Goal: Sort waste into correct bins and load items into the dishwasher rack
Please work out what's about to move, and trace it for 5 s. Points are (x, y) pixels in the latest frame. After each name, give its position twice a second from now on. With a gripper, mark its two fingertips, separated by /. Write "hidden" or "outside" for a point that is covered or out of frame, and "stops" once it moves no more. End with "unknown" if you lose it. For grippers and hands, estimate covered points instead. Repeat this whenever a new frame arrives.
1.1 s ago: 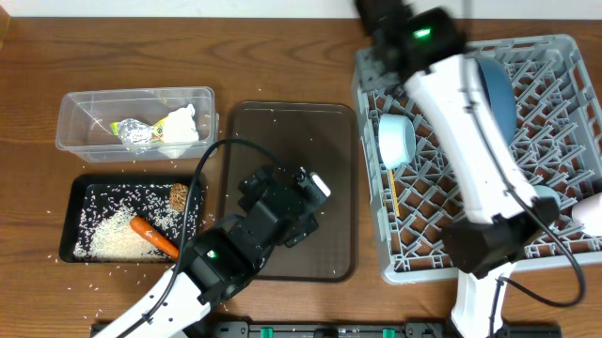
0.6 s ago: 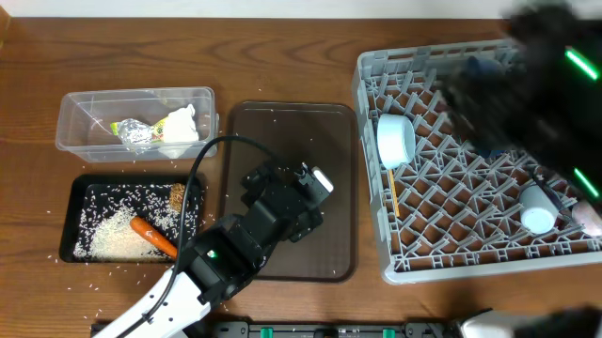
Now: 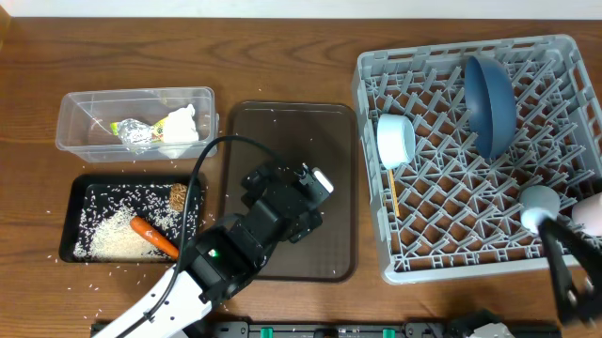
robot's left gripper: (278, 162)/(311, 199) (278, 162)/(311, 199) (278, 162)/(311, 199) (278, 162)/(311, 200) (278, 162)/(311, 200) (278, 162)/(311, 200) (278, 162)/(311, 200) (276, 161)/(310, 198) (181, 147)/(235, 167) (115, 165)/(181, 167) (134, 227)/(186, 231)
robot's right gripper: (541, 221)/outside (581, 265)/outside (514, 138)/(598, 138) (437, 185)/(496, 169) (421, 200)/(473, 185) (417, 200)/(468, 186) stops

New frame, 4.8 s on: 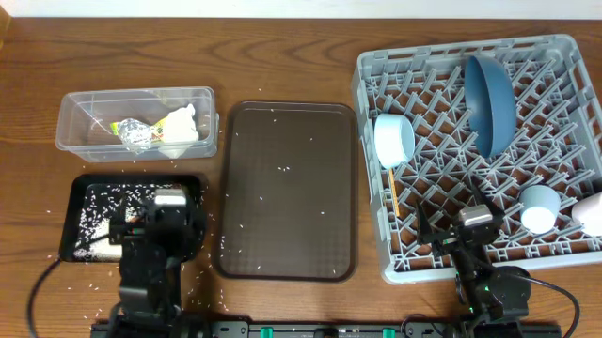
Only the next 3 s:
robot's left gripper: (130, 198)/(186, 200) (127, 230)/(179, 234) (136, 195)/(193, 195) (148, 199)/(201, 194) stops

